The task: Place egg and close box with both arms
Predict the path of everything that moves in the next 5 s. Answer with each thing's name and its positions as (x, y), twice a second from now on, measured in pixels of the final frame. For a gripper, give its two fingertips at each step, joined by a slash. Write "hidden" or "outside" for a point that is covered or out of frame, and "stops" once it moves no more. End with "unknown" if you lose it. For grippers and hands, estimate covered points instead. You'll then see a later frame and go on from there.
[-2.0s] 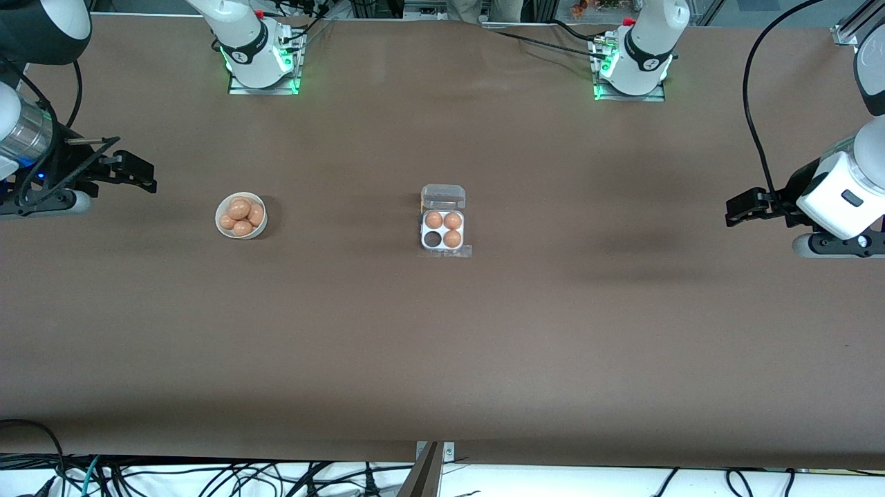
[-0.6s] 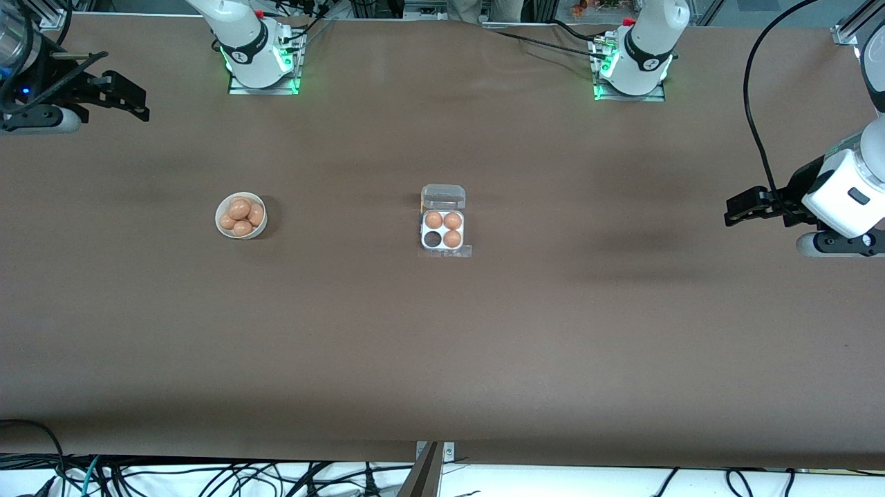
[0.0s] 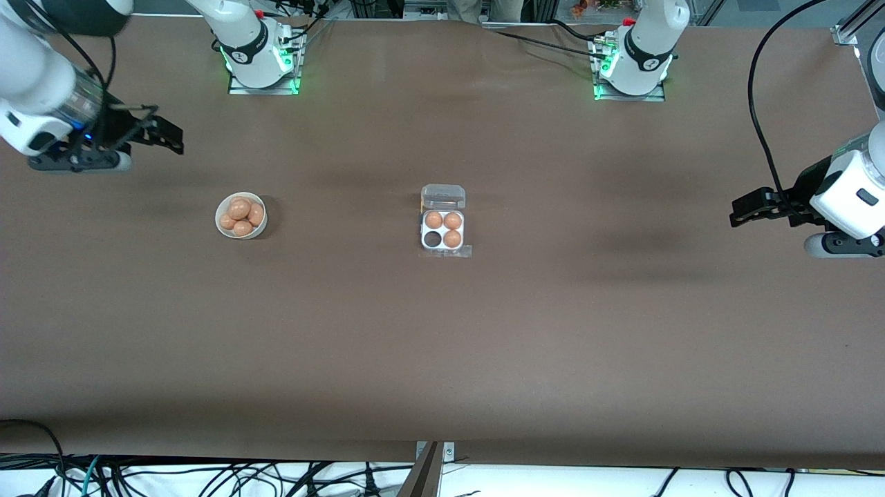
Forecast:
robot's right gripper: (131, 151)/(179, 150) (166, 177)/(208, 176) (187, 199)/(227, 199) (209, 209)/(247, 213) (206, 208)/(244, 216) (223, 206)/(261, 217) (219, 205)/(256, 215) (224, 207)/(249, 214) (225, 208)/(244, 213) (214, 210)/(234, 215) (195, 204)/(217, 210)

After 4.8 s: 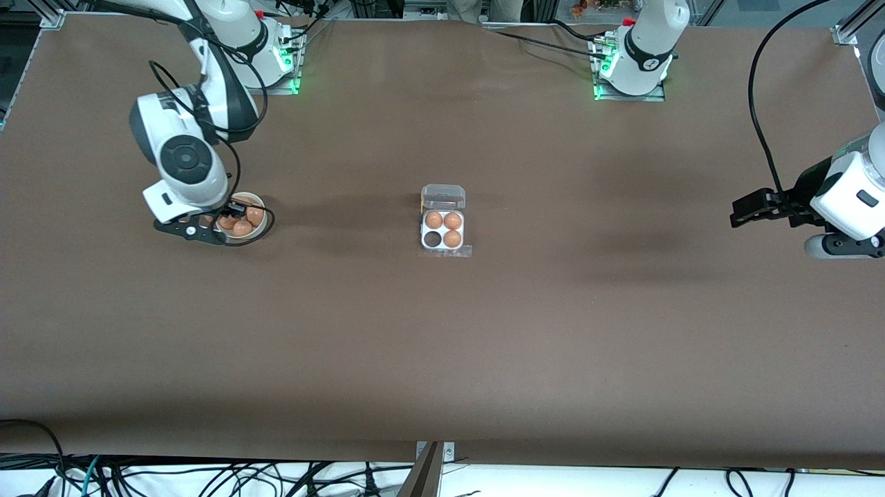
brown egg: hidden (204, 208) (254, 219) (304, 229) (352, 238) (396, 242) (424, 241) (432, 238) stops
robot's left gripper: (735, 222)/(789, 221) (734, 222)/(789, 221) (734, 222)/(788, 221) (734, 222)/(788, 221) (734, 222)/(788, 221) (734, 222)/(788, 221) (731, 221)/(785, 221) (730, 221)/(785, 221) (730, 221)/(785, 221) (728, 221)/(783, 221) (707, 217)/(761, 220)
robot's right gripper: (203, 208)/(225, 214) (193, 200)/(216, 207) (204, 192)/(228, 199) (276, 202)/(300, 209) (346, 237)/(366, 244) (392, 239)/(410, 247) (418, 231)/(435, 240) (431, 231)/(447, 240) (428, 230)/(444, 239) (429, 229)/(444, 239) (423, 224)/(447, 241)

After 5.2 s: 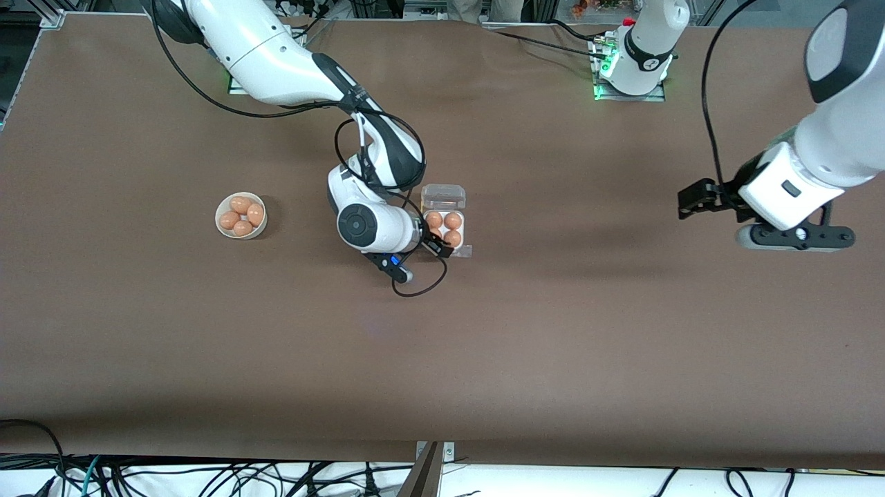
robot's left gripper: (682, 213)/(736, 216) (574, 187)/(617, 187) (498, 164)/(504, 162) (456, 161)/(456, 161) (448, 162)/(448, 162) (443, 177)/(443, 177) (448, 200)/(448, 200) (494, 239)/(516, 233) (606, 279)/(655, 269) (713, 284)/(768, 281) (756, 230)/(816, 228)
robot's right gripper: (418, 224)/(446, 245) (360, 229)/(393, 249) (240, 227)/(282, 241) (124, 195)/(172, 201) (115, 178)/(165, 177) (109, 168)/(159, 165) stops

